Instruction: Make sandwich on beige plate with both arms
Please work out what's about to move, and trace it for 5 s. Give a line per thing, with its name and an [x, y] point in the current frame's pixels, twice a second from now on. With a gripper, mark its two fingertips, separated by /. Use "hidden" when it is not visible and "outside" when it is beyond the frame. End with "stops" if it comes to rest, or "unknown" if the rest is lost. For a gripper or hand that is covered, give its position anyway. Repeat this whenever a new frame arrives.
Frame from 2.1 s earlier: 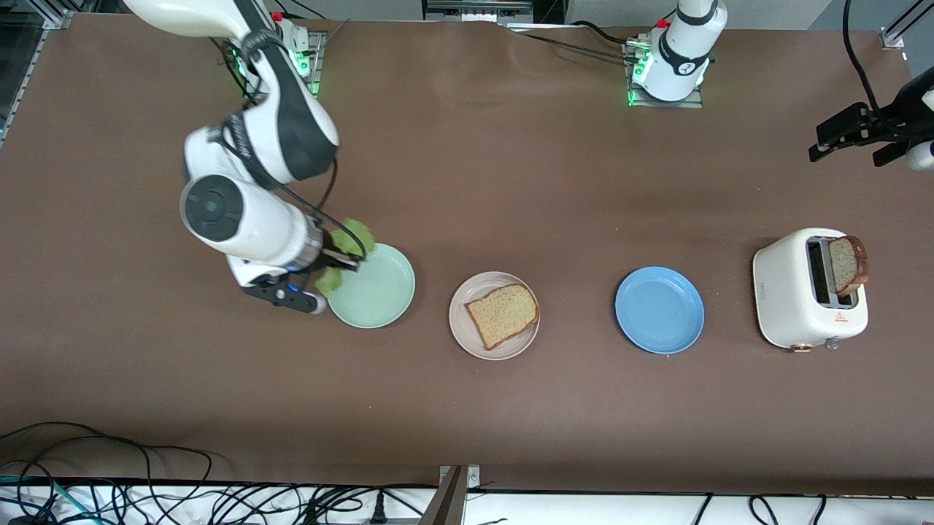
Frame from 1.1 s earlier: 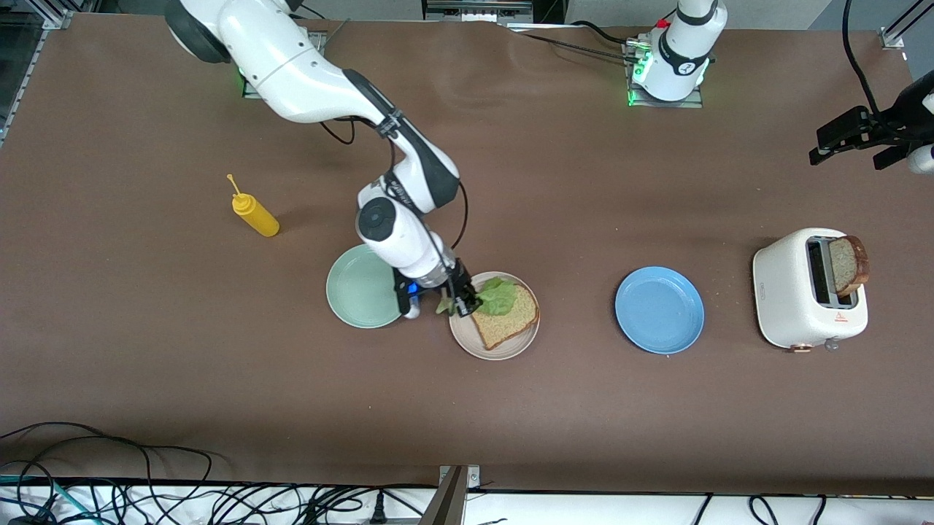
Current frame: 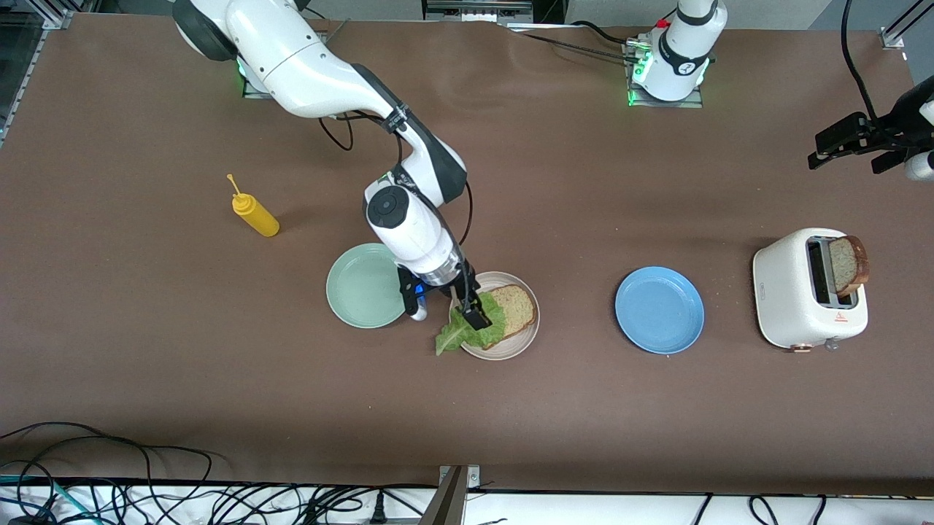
robot's right gripper: [476, 291]/[487, 324] [430, 279]/[455, 311] [344, 261]/[383, 284] [221, 210]/[268, 222] [138, 190]/[184, 184] [134, 214]/[164, 188] [179, 240]/[190, 204] [212, 241]/[214, 203] [237, 231]/[234, 194] [259, 227]/[253, 191] [265, 223]/[263, 204]

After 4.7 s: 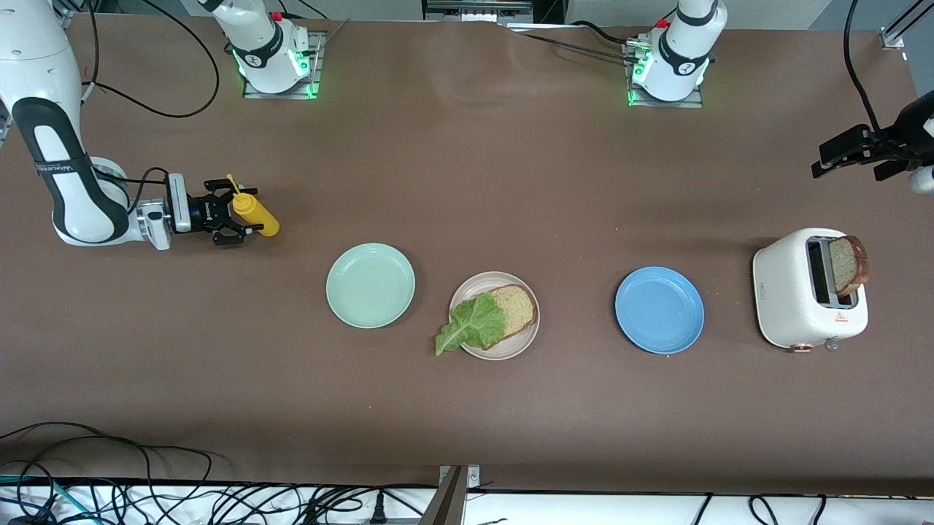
yellow mustard bottle: [255, 214] [256, 221] [276, 246] [308, 268] [324, 283] [350, 289] [391, 283] [404, 279] [368, 271] [331, 262] [310, 255]
robot's right gripper: [263, 224]/[257, 192] [264, 227]/[263, 217] [263, 254]/[263, 248] [297, 271]/[298, 269] [337, 293]/[337, 292] [355, 300]/[355, 299] [391, 297]/[391, 296] [409, 290]/[409, 289] [377, 286]/[378, 285] [336, 272]/[337, 271] [297, 255]/[297, 254]

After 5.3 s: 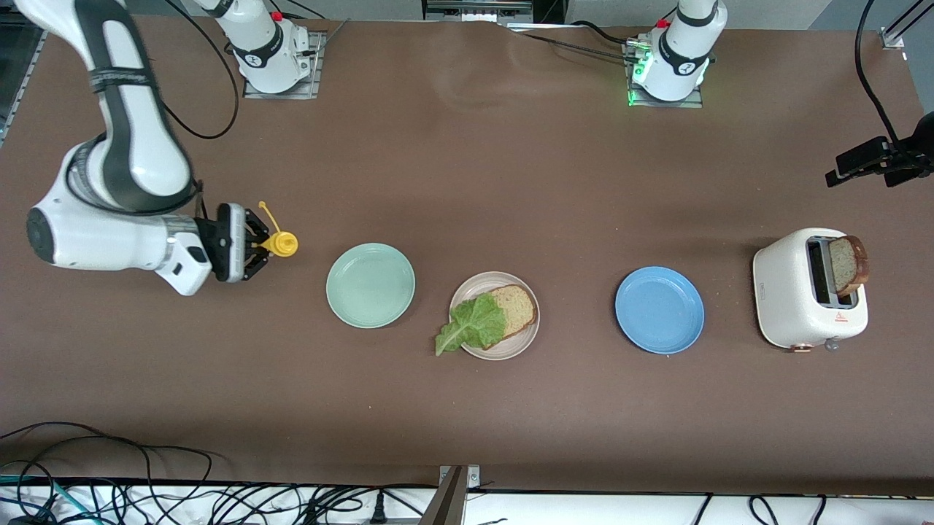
yellow mustard bottle: [282, 244] [262, 230] [267, 234] [276, 244] [283, 250] stops
slice of bread: [846, 265] [846, 265] [846, 265] [846, 265] [846, 265] [846, 265] [846, 265] [848, 265] [851, 264] [860, 250] [848, 243]
robot's left gripper: [829, 180]/[884, 180] [829, 180]/[884, 181] [828, 183]/[883, 183] [854, 213]/[909, 212] [868, 252]/[925, 251] [854, 283]/[906, 282] [838, 281]/[883, 279] [840, 275]/[860, 275] [853, 273]/[860, 273] [865, 253]/[870, 253] [870, 244]/[874, 243]
robot's right gripper: [282, 247]/[282, 246] [270, 232]/[270, 230] [273, 233]/[273, 232] [286, 245]/[285, 244] [293, 253]/[293, 251] [288, 270]/[286, 242] [242, 272]/[240, 235] [200, 265]/[203, 224] [187, 253]/[201, 219] [160, 232]/[194, 214] [137, 204]/[188, 202]

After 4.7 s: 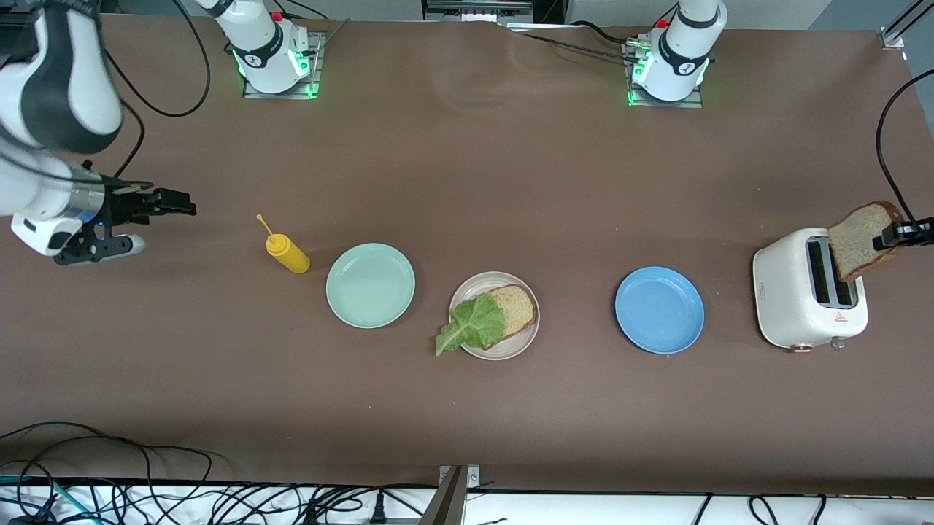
slice of bread: [865, 241] [835, 245] [778, 256] [730, 278] [668, 300] [609, 305] [551, 307] [520, 305] [511, 309] [507, 309] [496, 306]
robot's left gripper: [876, 244]/[881, 244] [853, 248]/[856, 248] [801, 259]/[801, 258] [754, 281]/[752, 279] [690, 300]/[688, 299] [624, 306]/[622, 305] [572, 304]/[570, 303] [534, 298]/[533, 297] [530, 305]/[530, 305] [527, 305]/[527, 305] [514, 302]/[514, 302]
robot's right gripper: [148, 219]/[192, 211] [103, 188]/[157, 188] [84, 169]/[138, 169] [86, 177]/[141, 177] [83, 179]/[137, 180] [79, 179]/[134, 180] [77, 178]/[132, 180] stops

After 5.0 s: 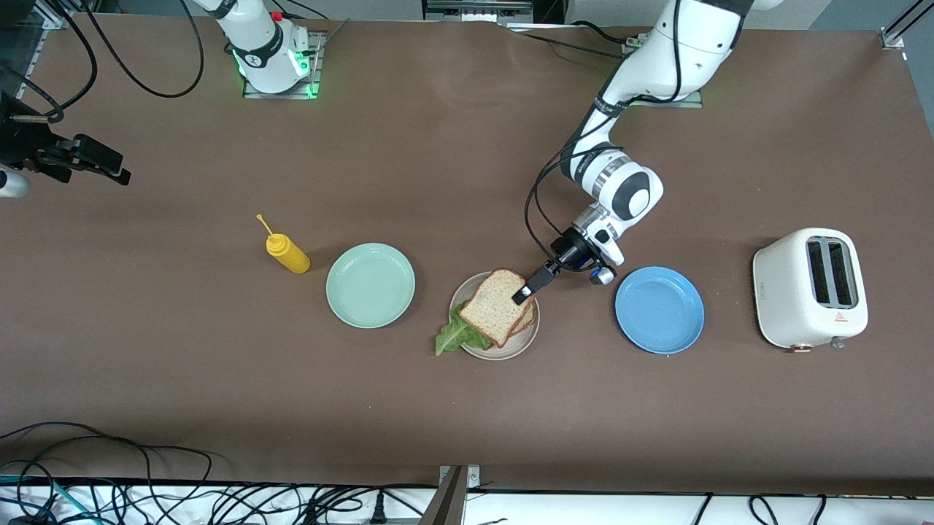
robot's left gripper: [514, 302]/[514, 302] [513, 307]/[514, 307] [517, 304]/[520, 305] [540, 312]/[551, 309] [576, 315]/[591, 308] [623, 315]/[641, 307] [662, 300]/[685, 293] [693, 293]/[718, 285] [696, 292]/[722, 285] [701, 291]/[727, 282] [699, 288]/[726, 278]

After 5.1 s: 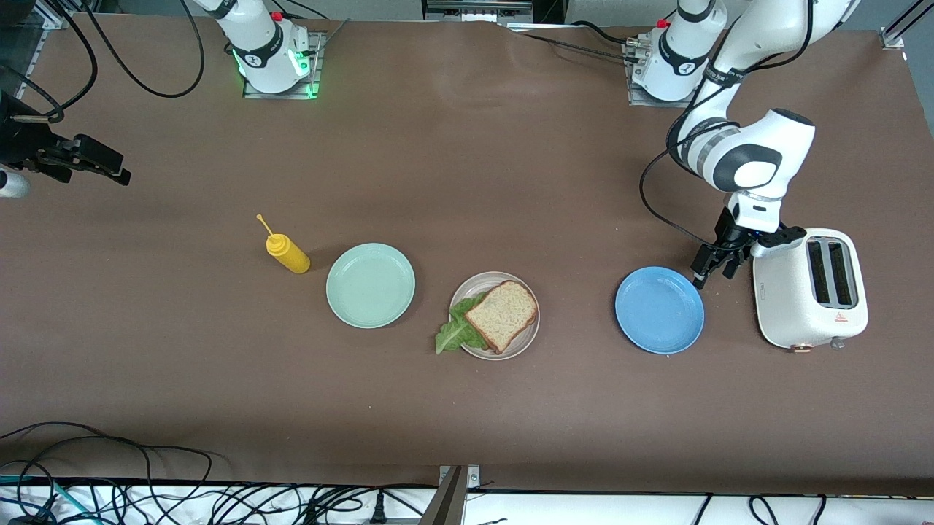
robot's left gripper: [699, 288]/[726, 278] [696, 289]/[725, 280] [679, 297]/[708, 295] [683, 302]/[710, 309] [696, 302]/[719, 307] [696, 306]/[718, 305] [713, 305]/[737, 299] [742, 299]/[777, 292] [781, 289]/[828, 283] [791, 285]/[840, 279] [796, 270]/[850, 265]

